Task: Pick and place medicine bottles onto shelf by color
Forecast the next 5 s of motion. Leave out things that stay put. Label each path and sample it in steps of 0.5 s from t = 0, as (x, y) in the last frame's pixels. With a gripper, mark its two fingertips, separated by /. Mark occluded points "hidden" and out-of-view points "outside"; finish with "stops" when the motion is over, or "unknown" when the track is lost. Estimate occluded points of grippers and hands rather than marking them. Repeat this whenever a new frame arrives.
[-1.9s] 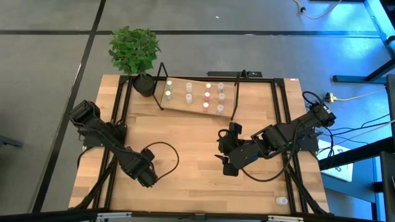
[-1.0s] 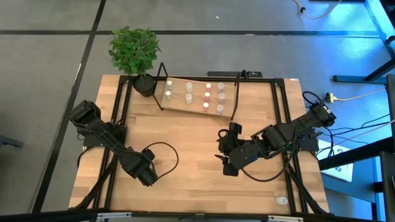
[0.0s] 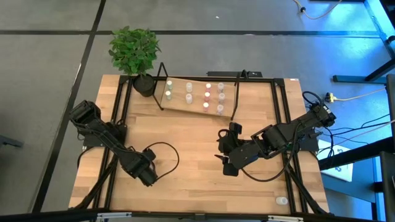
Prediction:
robot's left gripper: (139, 165)/(142, 168) (147, 166)/(149, 169) (158, 151)/(160, 154) (166, 121)/(167, 125) (170, 107)/(171, 110) (167, 101)/(168, 104) stops
robot's right gripper: (215, 156)/(217, 142) (215, 156)/(217, 142) (215, 156)/(217, 142) (215, 155)/(216, 141) (214, 133)/(219, 120) (213, 117)/(220, 105) (212, 120)/(218, 109) (211, 135)/(215, 123) stops

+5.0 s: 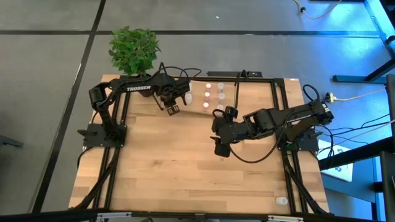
robot's left gripper: (168, 100)/(169, 103) (167, 99)/(169, 104) (167, 97)/(170, 103) (166, 95)/(170, 103) (167, 97)/(171, 105) (167, 97)/(171, 105) (167, 96)/(171, 104) (173, 93)/(176, 102) (173, 100)/(176, 110) (164, 111)/(168, 121) (160, 118)/(165, 127)
robot's right gripper: (211, 138)/(214, 125) (211, 138)/(214, 125) (211, 138)/(214, 125) (211, 138)/(214, 125) (211, 138)/(214, 125) (211, 138)/(214, 125) (211, 138)/(214, 125) (211, 138)/(214, 125) (211, 138)/(214, 125) (211, 138)/(214, 125) (227, 162)/(226, 149)

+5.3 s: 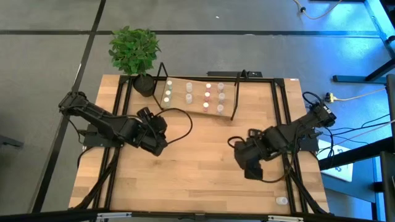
robot's left gripper: (160, 119)/(166, 128) (163, 120)/(169, 129) (175, 137)/(177, 149) (179, 159)/(176, 172) stops
robot's right gripper: (247, 166)/(247, 153) (268, 183)/(265, 170) (269, 184)/(265, 170) (269, 185)/(264, 171) (273, 186)/(266, 172) (280, 196)/(273, 182) (279, 199)/(276, 187) (283, 207)/(280, 194) (283, 207)/(282, 195) (286, 206)/(285, 193) (283, 203)/(283, 191)

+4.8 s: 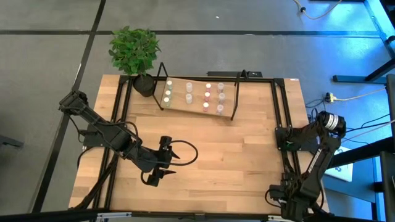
robot's right gripper: (284, 204)/(284, 191) (283, 202)/(283, 192) (276, 199)/(276, 192) (250, 180)/(250, 174) (223, 159)/(224, 153) (215, 162)/(214, 156) (213, 163)/(212, 157) (212, 162)/(212, 155) (213, 162)/(212, 156) (212, 164)/(211, 155) (214, 163)/(212, 153)

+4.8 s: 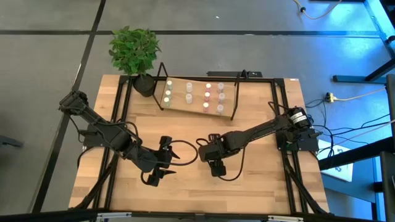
robot's left gripper: (179, 159)/(176, 172) (179, 159)/(176, 172) (181, 157)/(176, 170) (183, 156)/(179, 169) (195, 159)/(193, 171) (210, 156)/(206, 165) (216, 151)/(212, 160) stops
robot's right gripper: (211, 163)/(210, 154) (219, 158)/(218, 148) (228, 164)/(228, 152) (229, 164)/(229, 152) (236, 159)/(236, 147) (245, 168)/(244, 156) (245, 169)/(245, 158) stops

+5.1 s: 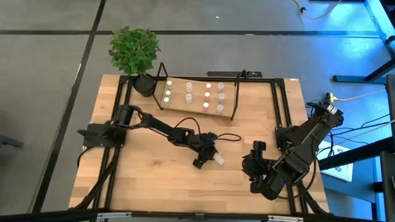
white medicine bottle: (218, 158) (218, 160) (216, 157) (201, 153) hidden hidden hidden hidden (162, 149) (161, 149) (159, 151)
robot's left gripper: (217, 153)/(214, 159) (216, 156)/(214, 161) (214, 154)/(212, 159) (195, 147)/(194, 152) (184, 127)/(184, 133) (164, 133)/(165, 138) (158, 143)/(159, 148) (160, 146)/(161, 151) (160, 147)/(161, 152) (157, 146)/(158, 151) (156, 149)/(157, 154)
robot's right gripper: (242, 170)/(243, 158) (242, 170)/(243, 158) (242, 170)/(243, 158) (241, 168)/(242, 156) (239, 164)/(240, 152) (236, 159)/(238, 148) (229, 144)/(233, 134) (228, 139)/(233, 129) (228, 141)/(233, 130) (229, 149)/(233, 139) (229, 149)/(233, 139)

